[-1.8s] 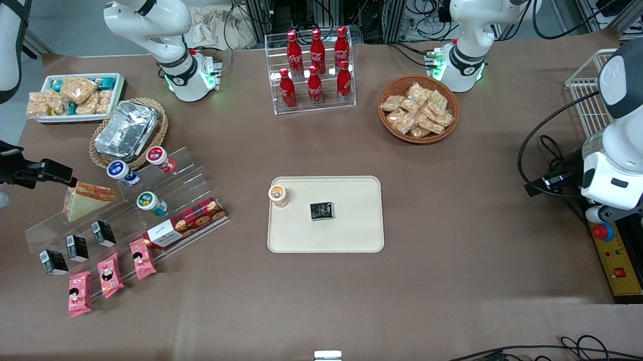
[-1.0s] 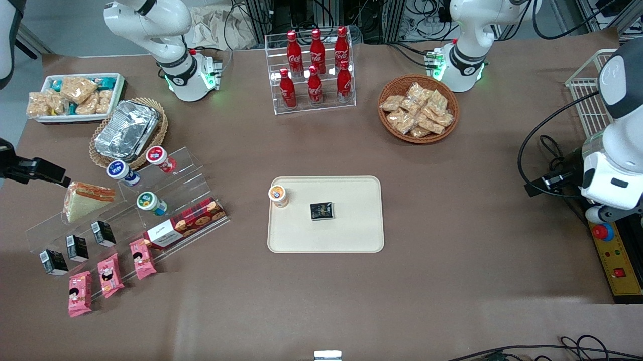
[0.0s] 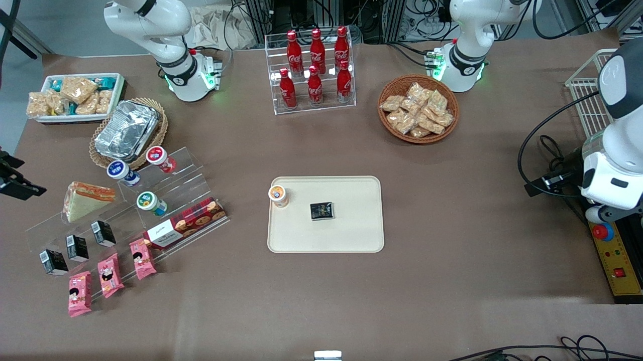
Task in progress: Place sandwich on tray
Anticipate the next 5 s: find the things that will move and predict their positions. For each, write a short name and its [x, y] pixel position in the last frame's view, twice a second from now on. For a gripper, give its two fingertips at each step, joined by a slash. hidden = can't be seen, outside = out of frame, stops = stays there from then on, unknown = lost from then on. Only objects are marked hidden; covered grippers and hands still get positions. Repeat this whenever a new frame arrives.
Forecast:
wrapped triangular sandwich: [87, 200] [87, 200] [87, 200] [87, 200] [88, 199] [89, 197] [87, 197] [66, 196] [60, 195] [83, 196] [140, 194]
gripper: [24, 167]/[44, 192] [28, 164]/[40, 192] [52, 172]/[56, 200] [69, 176]/[68, 204] [76, 179]/[73, 206] [82, 181]/[79, 207] [83, 191]/[82, 204] [60, 195]/[61, 202] [46, 191]/[48, 196] [77, 190]/[80, 195] [142, 185]/[148, 188]

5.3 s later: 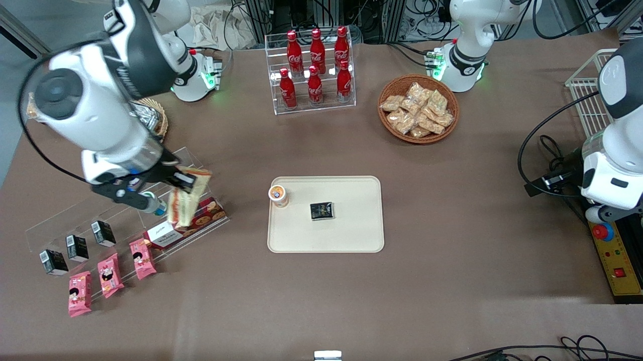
wrapped triangular sandwich: [187, 197] [217, 215] [265, 223] [301, 222] [323, 219] [324, 229] [318, 238] stops
gripper: [183, 188]/[189, 190] [217, 197]/[224, 198] [256, 209]/[262, 207] [295, 211]/[300, 207] [318, 216]/[321, 211] [318, 228]/[319, 223] [312, 237]/[314, 232] [313, 239]/[317, 225] [316, 240]/[322, 218] [316, 239]/[323, 215] [280, 212]/[295, 185]

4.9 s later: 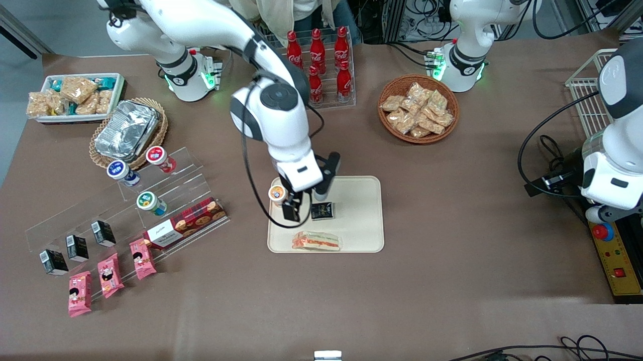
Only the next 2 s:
gripper: [297, 221]/[308, 195] [207, 203]/[233, 177] [138, 180]/[175, 167] [94, 162]/[132, 160] [69, 148]/[106, 150]

